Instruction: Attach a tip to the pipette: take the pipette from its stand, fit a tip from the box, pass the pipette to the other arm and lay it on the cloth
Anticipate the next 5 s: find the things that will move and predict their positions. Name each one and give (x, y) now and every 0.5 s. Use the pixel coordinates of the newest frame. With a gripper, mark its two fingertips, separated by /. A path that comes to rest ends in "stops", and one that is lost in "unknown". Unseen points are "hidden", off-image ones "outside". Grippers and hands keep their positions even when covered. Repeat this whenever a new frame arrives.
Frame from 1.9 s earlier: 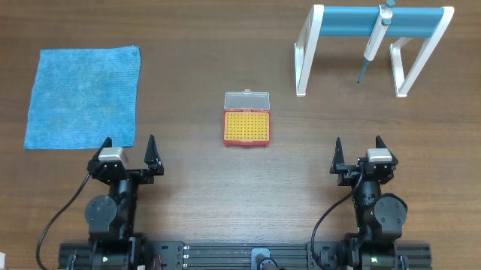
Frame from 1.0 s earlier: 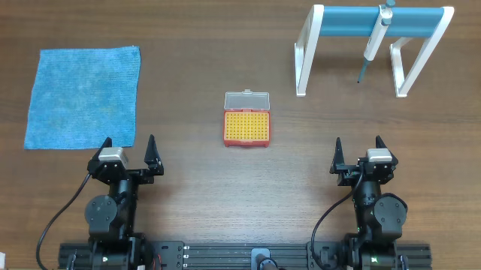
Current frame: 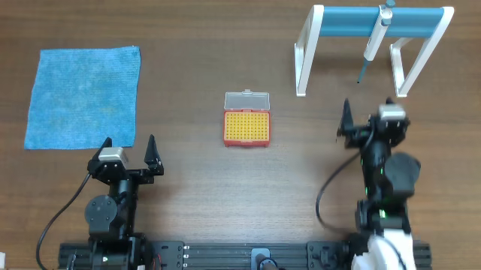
white and blue pipette: (377, 38) (377, 38) (377, 38) (377, 38) (377, 38) (377, 37) (377, 37) (347, 67) (317, 97) (288, 119) (260, 103)
robot's right gripper: (349, 95)/(387, 94) (359, 46)/(393, 48) (356, 43)/(389, 46) (357, 40)/(389, 43) (359, 35)/(390, 37) (372, 36)/(377, 36) (373, 35)/(378, 35) (384, 27)/(390, 28) (315, 45)/(320, 43) (277, 116)/(281, 113) (244, 93)/(248, 89)

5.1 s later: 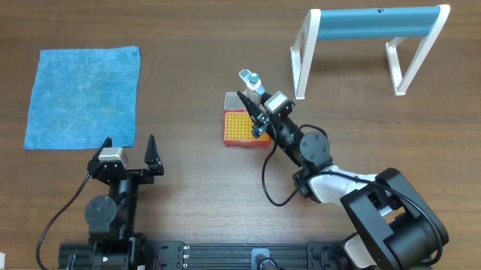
white and blue pipette: (254, 100) (246, 94) (243, 94) (243, 94) (243, 94) (244, 95) (244, 95) (245, 95) (246, 95) (246, 93) (246, 91)
robot's right gripper: (242, 88)/(246, 84) (232, 89)/(236, 85) (232, 91)/(235, 88) (232, 93)/(235, 90) (232, 94)/(236, 91) (232, 94)/(236, 91) (233, 95)/(237, 93) (233, 96)/(237, 93) (235, 94)/(239, 91) (235, 91)/(239, 88) (235, 90)/(238, 87)

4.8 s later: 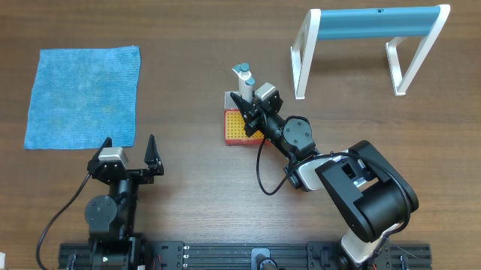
white and blue pipette: (246, 92) (246, 89) (238, 84) (235, 94) (235, 94) (234, 94) (224, 107) (219, 106) (221, 102) (223, 98) (224, 97)
yellow pipette tip: hidden hidden hidden (263, 158) (257, 162) (250, 167) (245, 180) (240, 179) (241, 175) stops
robot's left gripper: (110, 135)/(150, 133) (110, 135)/(150, 133) (110, 135)/(150, 133) (110, 135)/(150, 133) (111, 135)/(150, 133) (164, 143)/(163, 135) (170, 112)/(167, 108) (210, 66)/(206, 67) (229, 69)/(226, 73) stops
robot's right gripper: (235, 91)/(239, 88) (235, 85)/(238, 82) (223, 87)/(227, 83) (226, 103)/(230, 100) (225, 103)/(229, 101) (224, 104)/(228, 102) (210, 121)/(214, 119) (203, 116)/(207, 114) (203, 115)/(206, 114) (207, 108)/(210, 106) (207, 109)/(210, 108)

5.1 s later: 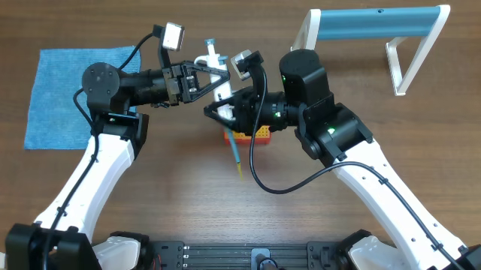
white and blue pipette: (224, 97) (207, 105) (132, 156) (88, 104) (71, 78) (84, 87) (84, 89) (84, 94) stops
yellow pipette tip: (240, 171) (230, 171) (175, 202) hidden hidden hidden hidden hidden hidden (80, 142) (80, 142)
robot's left gripper: (229, 68)/(229, 69) (207, 79)/(208, 77) (125, 144)/(128, 139) (26, 77)/(32, 74) (95, 61)/(101, 62) (81, 77)/(87, 77) (84, 69)/(90, 69) (79, 71)/(99, 70) (51, 53)/(83, 51) (28, 29)/(70, 24) (113, 70)/(162, 78)
robot's right gripper: (203, 111)/(213, 106) (221, 100)/(242, 94) (248, 84)/(270, 84) (250, 82)/(273, 82) (252, 80)/(275, 84) (246, 68)/(267, 75) (246, 68)/(268, 75) (246, 68)/(268, 75) (256, 63)/(278, 70) (328, 72)/(364, 72) (398, 184)/(446, 184)

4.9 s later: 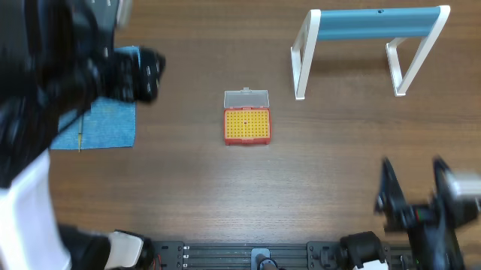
robot's left gripper: (113, 46)/(161, 54) (105, 150)/(149, 147) (112, 152)/(150, 147) (126, 155)/(163, 149) (74, 121)/(105, 111) (110, 138)/(137, 130) stops
robot's right gripper: (388, 159)/(434, 159) (387, 200)/(431, 202) (391, 200)/(435, 202) (391, 200)/(435, 203) (391, 200)/(435, 203) (391, 200)/(435, 203) (391, 200)/(435, 203) (388, 202)/(432, 205) (369, 128)/(405, 132) (338, 140)/(369, 140) (338, 140)/(369, 140)

